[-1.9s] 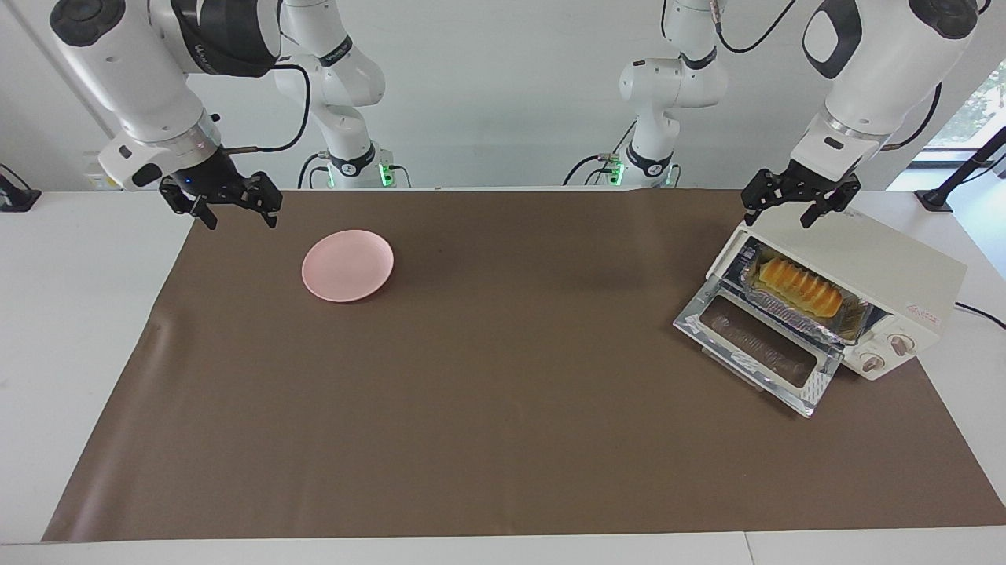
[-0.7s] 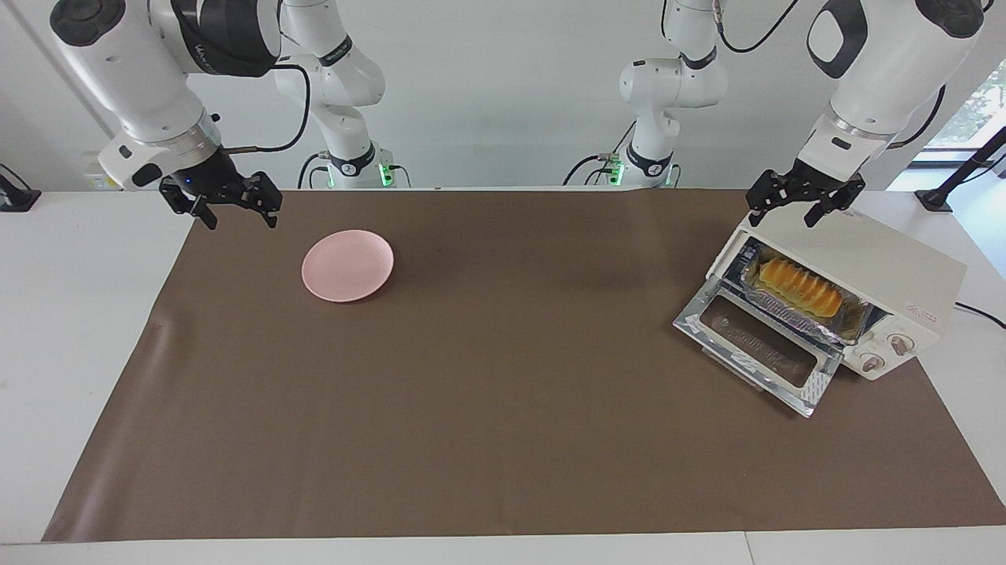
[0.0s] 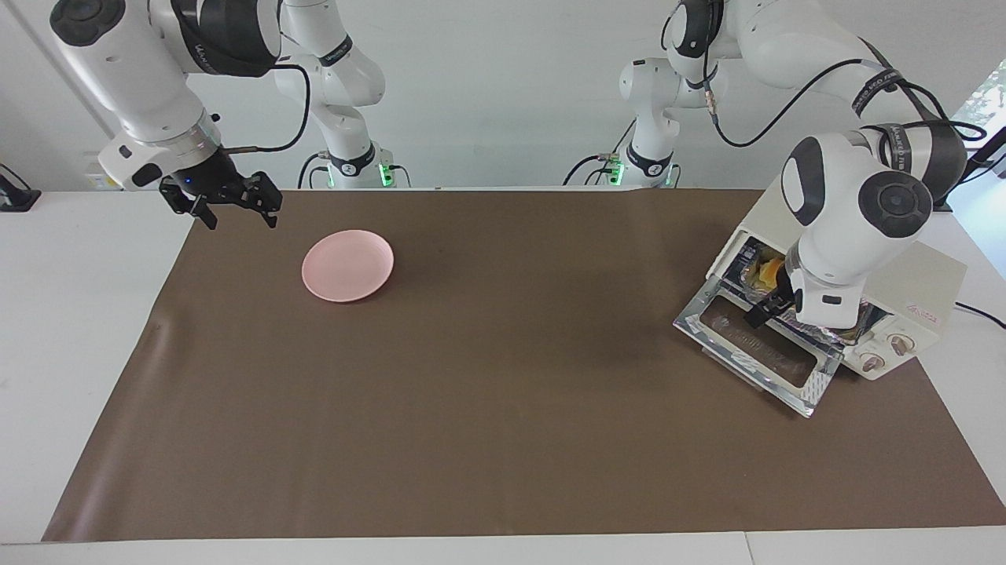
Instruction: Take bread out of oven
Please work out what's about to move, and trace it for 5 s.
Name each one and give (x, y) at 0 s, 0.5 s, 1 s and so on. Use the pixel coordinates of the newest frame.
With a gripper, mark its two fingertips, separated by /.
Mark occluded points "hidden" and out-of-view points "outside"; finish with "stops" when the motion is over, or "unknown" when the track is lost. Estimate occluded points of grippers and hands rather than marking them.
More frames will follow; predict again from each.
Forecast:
foil tray: (803, 293) (803, 293) (803, 293) (803, 293) (803, 294) (800, 300) (788, 316) (720, 338) (621, 330) (548, 316) (493, 305)
yellow ridged bread: (800, 287) (800, 287) (800, 287) (800, 287) (799, 288) (795, 295) (785, 313) (722, 339) (620, 331) (551, 321) (501, 312)
robot's left gripper: (756, 321)/(795, 292) (762, 333)/(792, 299) (760, 330)/(786, 295) (761, 336)/(784, 301) (759, 343)/(782, 309) (764, 337)/(774, 322) (774, 337)/(775, 336) (671, 355)/(671, 354) (549, 324)/(549, 324) (498, 314)/(499, 314) (456, 299)/(457, 299)

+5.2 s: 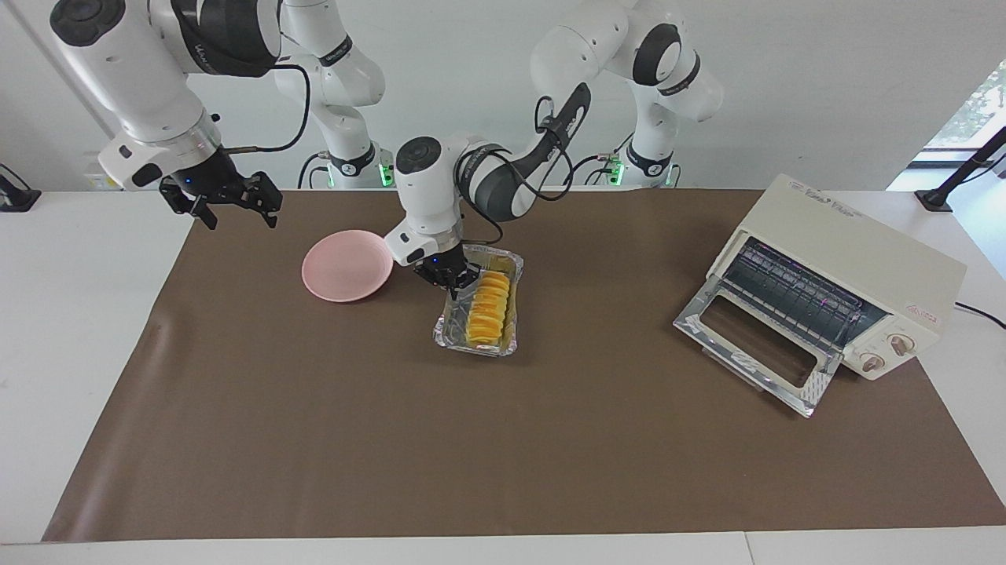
foil tray: (481, 300) (459, 289) (452, 293) (451, 297) (451, 297) (451, 297) (451, 297) (451, 297) (451, 297) (417, 309) (356, 324)
yellow ridged bread: (489, 306) (468, 297) (462, 300) (461, 303) (461, 303) (461, 303) (461, 303) (461, 303) (461, 303) (428, 314) (370, 329)
robot's left gripper: (443, 291)/(444, 291) (428, 285)/(429, 285) (415, 290)/(439, 291) (456, 312)/(503, 307) (633, 310)/(685, 305) (728, 243)/(778, 240) (753, 211)/(805, 212) (747, 212)/(798, 213) (740, 223)/(791, 225) stops
robot's right gripper: (218, 223)/(274, 222) (218, 223)/(274, 222) (218, 223)/(274, 222) (218, 223)/(274, 222) (222, 225)/(278, 223) (322, 251)/(370, 252) (385, 274)/(427, 275) (403, 288)/(441, 290) (419, 292)/(432, 293) (408, 299)/(409, 299) (312, 319)/(313, 319)

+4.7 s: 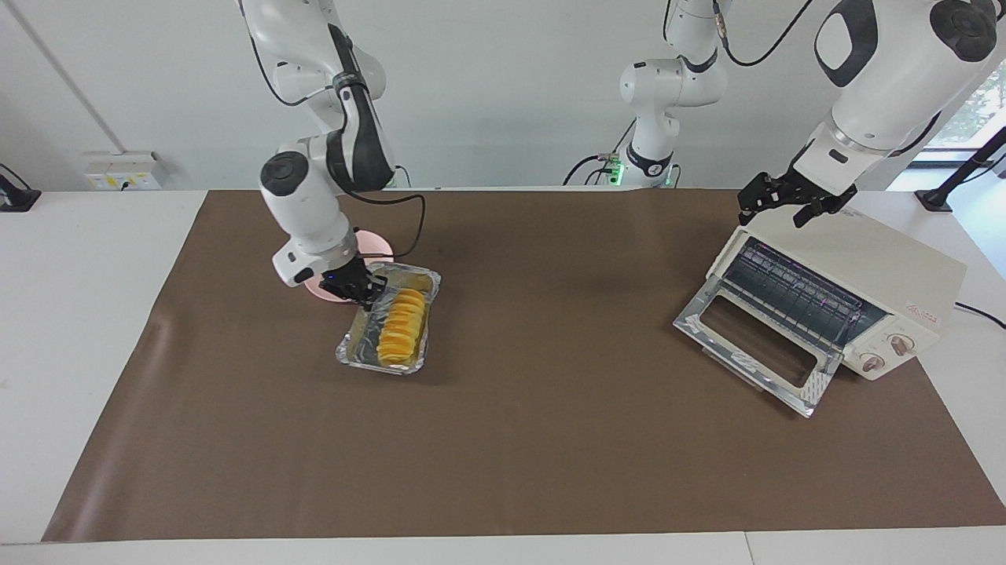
foil tray: (390, 319) (334, 328) (312, 334) (320, 338) stops
yellow ridged bread: (402, 323) (347, 333) (327, 338) (335, 343) (337, 346) (336, 347) (336, 347) (339, 347) (335, 343) (327, 284) (331, 239)
robot's right gripper: (372, 307)/(372, 307) (290, 323)/(291, 323) (293, 327)/(294, 327) (300, 333)/(301, 333) (295, 335)/(309, 333) (296, 335)/(332, 331) (317, 340)/(353, 336) (334, 341)/(342, 340) (332, 338)/(334, 338) (312, 279)/(314, 279) (329, 224)/(331, 224)

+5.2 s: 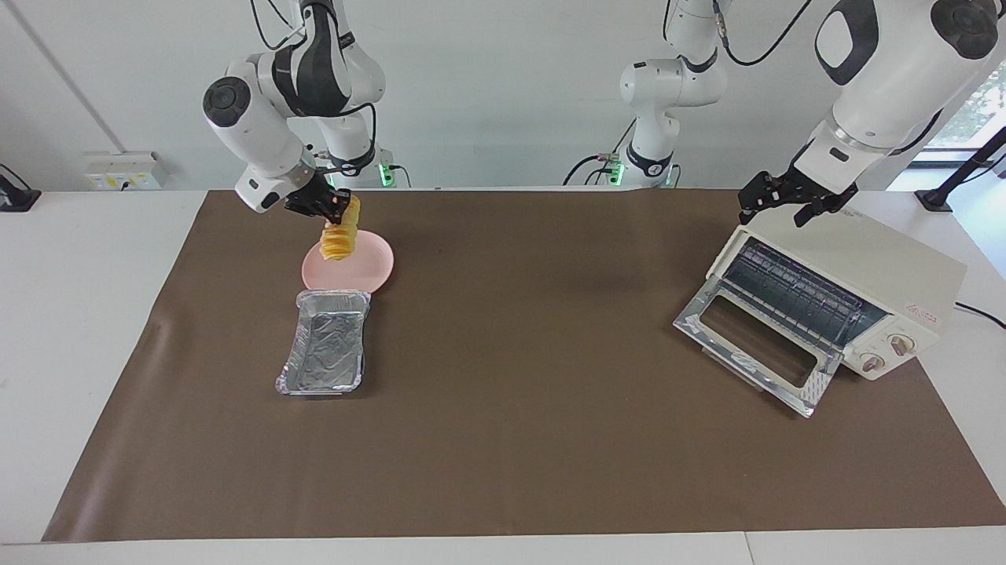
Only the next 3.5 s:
yellow ridged bread: (340, 228) (347, 247) (354, 258) stops
robot's right gripper: (337, 221)/(339, 221) (345, 241)/(347, 240) (352, 251)/(353, 251) (350, 254)/(356, 254) (327, 250)/(365, 247) (267, 219)/(315, 217) (220, 216)/(274, 215) (211, 220)/(265, 221)

